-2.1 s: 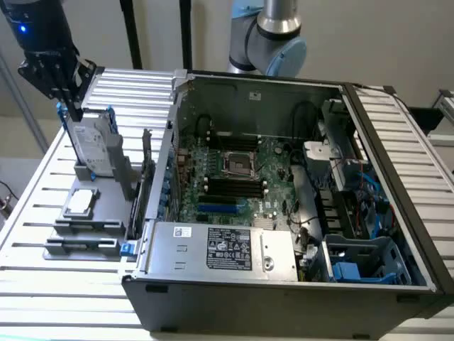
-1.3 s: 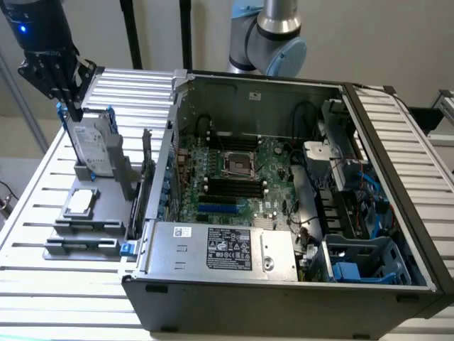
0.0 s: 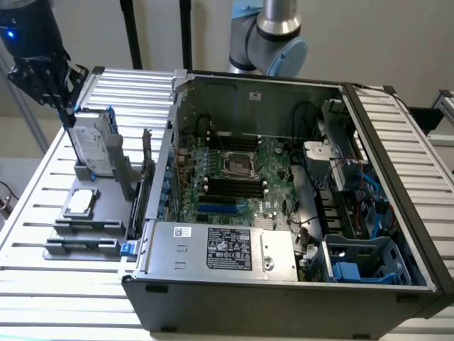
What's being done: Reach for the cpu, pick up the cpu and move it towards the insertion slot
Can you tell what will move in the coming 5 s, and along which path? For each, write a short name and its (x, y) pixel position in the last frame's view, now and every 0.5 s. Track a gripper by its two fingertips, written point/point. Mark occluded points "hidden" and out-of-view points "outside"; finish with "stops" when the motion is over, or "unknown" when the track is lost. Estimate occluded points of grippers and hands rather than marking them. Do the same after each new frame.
black two-finger gripper: (67, 126)/(72, 126) (59, 129)/(63, 129) (53, 133)/(57, 133) (49, 135)/(56, 135) (47, 135)/(58, 135) (43, 136)/(62, 136) (39, 137)/(67, 138) (36, 139)/(71, 140) (38, 144)/(72, 145) (40, 149)/(74, 150) (42, 153)/(76, 155)

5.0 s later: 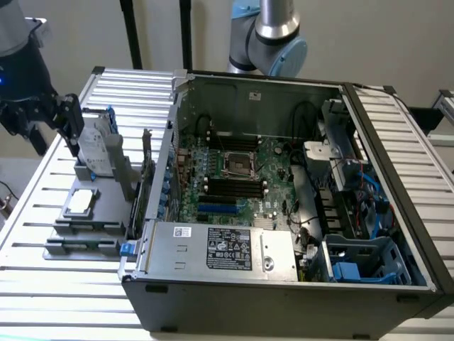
black two-finger gripper: (42, 153)/(76, 155) (43, 158)/(77, 159) (46, 162)/(79, 163) (48, 166)/(81, 168) (50, 171)/(83, 172) (52, 175)/(84, 176) (54, 179)/(86, 181) (56, 184)/(88, 185) (59, 188)/(89, 189) (61, 193)/(91, 194) (63, 197)/(93, 198)

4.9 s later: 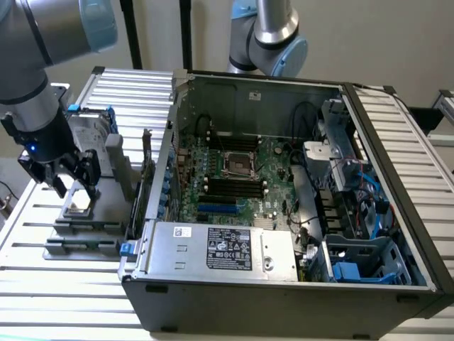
black two-finger gripper: (62, 196)/(93, 198) (64, 198)/(94, 199) (65, 199)/(94, 200) (65, 200)/(94, 202) (66, 202)/(94, 203) (67, 202)/(94, 203) (67, 202)/(94, 204) (68, 203)/(93, 205) (70, 204)/(92, 205) (70, 203)/(91, 204) (69, 199)/(90, 200)

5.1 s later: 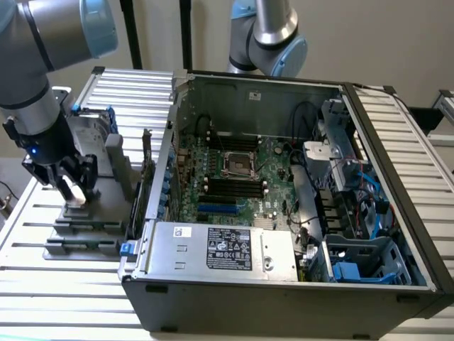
square silver CPU chip: (78, 195) (76, 187) (74, 179) (74, 170) (74, 161) (77, 151) (82, 140) (88, 127) (96, 115) (107, 106) (118, 99)
black two-finger gripper: (69, 198)/(90, 199) (66, 190)/(88, 191) (64, 181)/(87, 183) (64, 173)/(87, 174) (64, 164)/(88, 165) (67, 153)/(92, 155) (71, 142)/(97, 144) (76, 129)/(104, 131) (83, 118)/(112, 120) (92, 109)/(122, 112) (103, 102)/(133, 105)

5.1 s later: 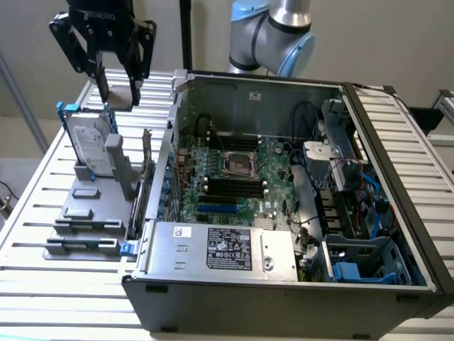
square silver CPU chip: (120, 97) (134, 98) (147, 99) (161, 99) (174, 99) (188, 98) (200, 96) (211, 94) (218, 90) (226, 86) (233, 82)
black two-finger gripper: (105, 100)/(135, 104) (119, 101)/(149, 104) (132, 102)/(163, 105) (146, 102)/(176, 105) (159, 102)/(190, 105) (173, 102)/(203, 105) (186, 101)/(215, 103) (197, 98)/(225, 101) (204, 94)/(232, 96) (212, 90)/(239, 92) (220, 85)/(246, 88)

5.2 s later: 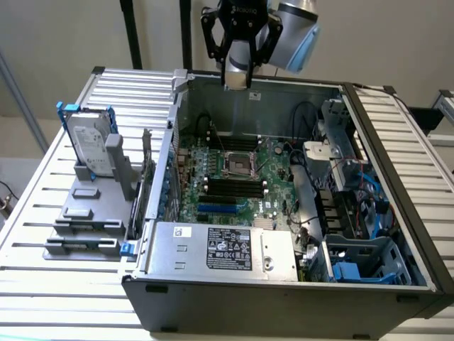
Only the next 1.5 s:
square silver CPU chip: (236, 80) (243, 80) (249, 80) (253, 80)
black two-finger gripper: (223, 84)/(249, 86) (230, 84)/(255, 86) (236, 83)/(262, 85) (240, 83)/(265, 85)

